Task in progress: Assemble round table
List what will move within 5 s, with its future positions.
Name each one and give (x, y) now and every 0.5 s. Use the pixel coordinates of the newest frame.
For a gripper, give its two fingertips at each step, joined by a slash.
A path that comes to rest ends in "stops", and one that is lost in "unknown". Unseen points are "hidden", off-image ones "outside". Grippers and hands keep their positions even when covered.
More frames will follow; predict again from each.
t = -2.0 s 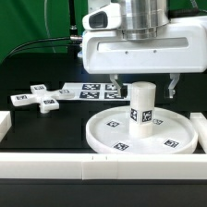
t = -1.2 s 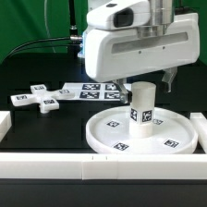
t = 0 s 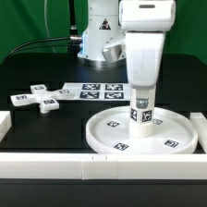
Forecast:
gripper: (143, 106)/(142, 94) (146, 107)/(134, 95) (146, 106)/(133, 96) (142, 105)/(133, 98) (137, 105)/(134, 97) (130, 107)/(139, 97) (136, 106)/(145, 95) (143, 107)/(151, 95) (141, 105)/(146, 97) (139, 104)/(149, 98) (135, 103)/(154, 99)

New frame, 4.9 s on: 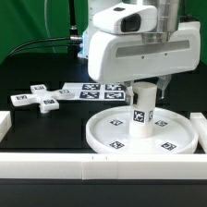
gripper: (135, 103)/(154, 99) (133, 102)/(155, 100) (131, 100)/(155, 101) (132, 99)/(153, 102) (133, 98)/(149, 103) (138, 98)/(145, 105) (137, 97)/(156, 106) (130, 100)/(162, 104) (129, 102)/(167, 101) (128, 104)/(165, 98) (131, 107)/(161, 97)

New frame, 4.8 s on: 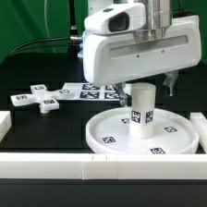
gripper: (130, 105)/(162, 97) (132, 108)/(157, 97) (140, 110)/(149, 97) (143, 110)/(143, 98) (141, 108)/(142, 100) (139, 108)/(147, 100) (135, 107)/(151, 101) (130, 106)/(155, 102) (117, 95)/(148, 89) (114, 93)/(145, 87) (75, 87)/(105, 81)

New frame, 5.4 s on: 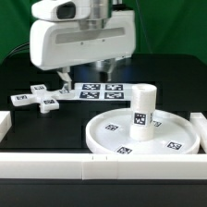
gripper: (73, 88)/(102, 82) (42, 85)/(67, 77) (38, 86)/(60, 78) (37, 87)/(57, 79) (37, 90)/(52, 81) (34, 94)/(47, 83) (34, 97)/(47, 87) (36, 101)/(48, 89) (36, 102)/(49, 90) (36, 103)/(49, 91) (37, 106)/(49, 93)

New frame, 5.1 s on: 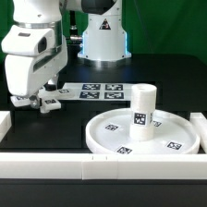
white cross-shaped table base: (43, 98) (44, 97) (64, 78) (92, 64) (115, 57) (126, 58) (132, 62) (136, 66) (141, 70) (142, 75) (141, 79)
gripper: (37, 106)/(49, 93) (39, 104)/(48, 95) (61, 85)/(70, 76) (81, 73)/(92, 63) (108, 63)/(117, 51) (113, 66)/(122, 54) (134, 69)/(141, 58) (134, 76)/(141, 66) (139, 77)/(145, 67) (138, 83)/(145, 72) (138, 86)/(144, 75)

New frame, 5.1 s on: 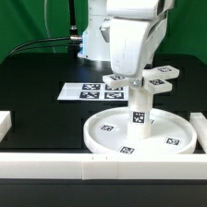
gripper: (138, 86)/(144, 75) (137, 86)/(144, 75) (134, 85)/(146, 76) (132, 84)/(155, 78) (131, 82)/(157, 79) (132, 81)/(157, 82) (135, 80)/(155, 84) (140, 79)/(149, 86) (143, 78)/(148, 87) (147, 60)/(159, 68) (139, 62)/(169, 65)

